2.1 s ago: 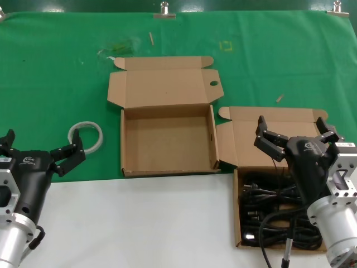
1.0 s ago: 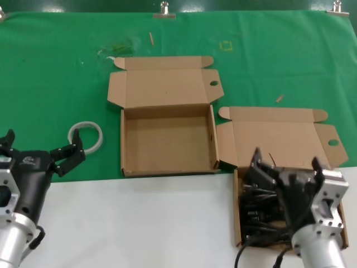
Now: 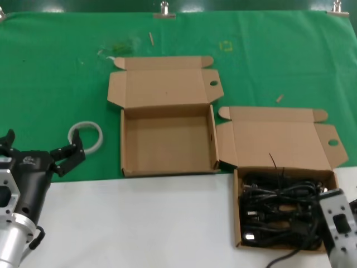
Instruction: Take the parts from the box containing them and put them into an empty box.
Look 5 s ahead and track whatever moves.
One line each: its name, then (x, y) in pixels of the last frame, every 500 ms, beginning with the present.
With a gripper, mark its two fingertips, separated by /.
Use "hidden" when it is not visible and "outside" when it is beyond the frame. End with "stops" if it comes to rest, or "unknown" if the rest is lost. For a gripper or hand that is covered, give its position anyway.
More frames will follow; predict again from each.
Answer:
bundled black power cord: (283, 193) (283, 193) (277, 188) (278, 187) (279, 184) (282, 180) (281, 160) (234, 129) (188, 103) (157, 106) (162, 134)
robot's right gripper: (298, 205)/(356, 190) (286, 198)/(335, 171) (269, 188)/(315, 162) (268, 189)/(309, 168) (272, 186)/(304, 171) (285, 182)/(299, 176) (299, 172)/(305, 170) (279, 136)/(283, 134) (186, 110)/(189, 108) (163, 115)/(167, 112) (160, 117)/(170, 110)

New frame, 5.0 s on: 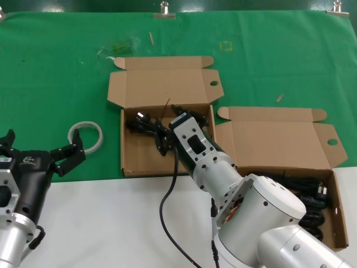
robot's right gripper: (160, 117)/(170, 110) (161, 118)/(187, 102) (175, 111)/(219, 96) (197, 107)/(251, 96) (223, 107)/(279, 102) (251, 113)/(307, 112) (263, 117)/(320, 118) stops

